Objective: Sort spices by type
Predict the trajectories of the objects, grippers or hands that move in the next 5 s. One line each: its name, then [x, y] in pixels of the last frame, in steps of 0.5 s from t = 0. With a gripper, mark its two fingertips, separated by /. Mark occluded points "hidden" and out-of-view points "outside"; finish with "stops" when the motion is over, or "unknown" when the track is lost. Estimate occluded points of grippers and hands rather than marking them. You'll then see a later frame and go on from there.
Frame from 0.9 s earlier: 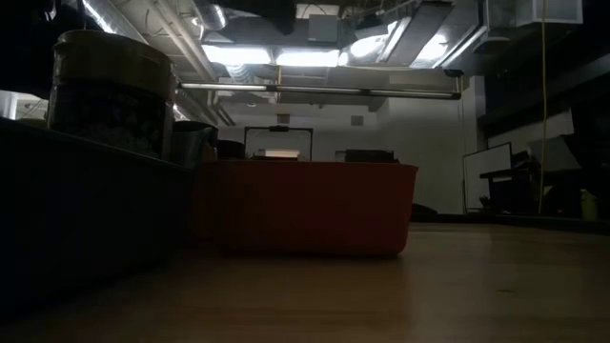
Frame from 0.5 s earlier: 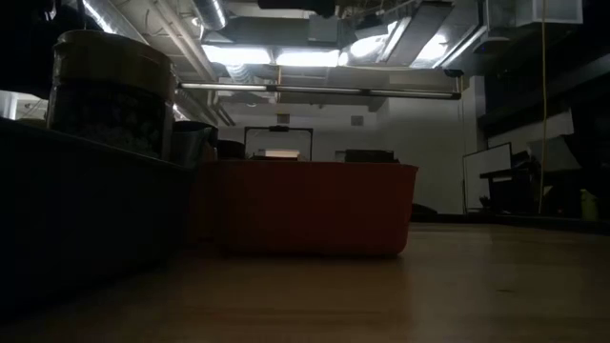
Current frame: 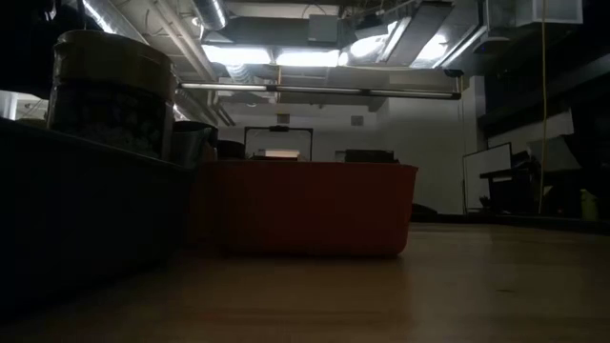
robot's right gripper: outside outside/[373, 7] [454, 84]/[454, 89] [481, 102]/[481, 103] [487, 93]/[487, 93] [486, 128]/[485, 128] [477, 130]/[477, 130] [487, 109]/[487, 109] [469, 113]/[469, 113] [470, 107]/[469, 108] [470, 107]/[469, 107]

